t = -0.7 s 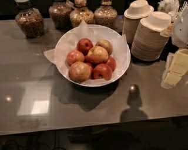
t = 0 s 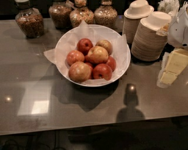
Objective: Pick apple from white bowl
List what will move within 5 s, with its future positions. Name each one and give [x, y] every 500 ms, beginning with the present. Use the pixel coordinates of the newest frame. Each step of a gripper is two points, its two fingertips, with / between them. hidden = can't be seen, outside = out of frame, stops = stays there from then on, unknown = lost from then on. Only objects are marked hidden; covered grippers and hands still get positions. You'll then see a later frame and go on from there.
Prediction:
robot gripper: [162, 85]/[158, 33] [154, 81]/[150, 29] [146, 77]/[146, 26] [137, 71]/[142, 21] [124, 63]/[132, 17] [110, 57]/[119, 16] [97, 56]/[105, 17] [94, 62]/[102, 28] [96, 64]/[103, 34] [97, 65]/[104, 35] [95, 64]/[102, 36]

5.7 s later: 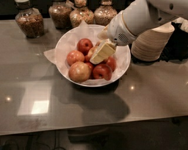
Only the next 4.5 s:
yellow-red apple: [98, 55] [98, 55] [98, 55] [98, 54] [98, 54] [98, 54] [98, 54] [98, 54] [97, 53] [89, 46]
robot gripper: [93, 62]/[99, 36] [94, 64]/[98, 42] [94, 65]/[98, 44] [93, 65]/[97, 44] [94, 63]/[97, 44] [94, 61]/[97, 44] [93, 61]/[96, 45] [93, 61]/[96, 45] [92, 60]/[96, 43] [86, 54]/[90, 34]

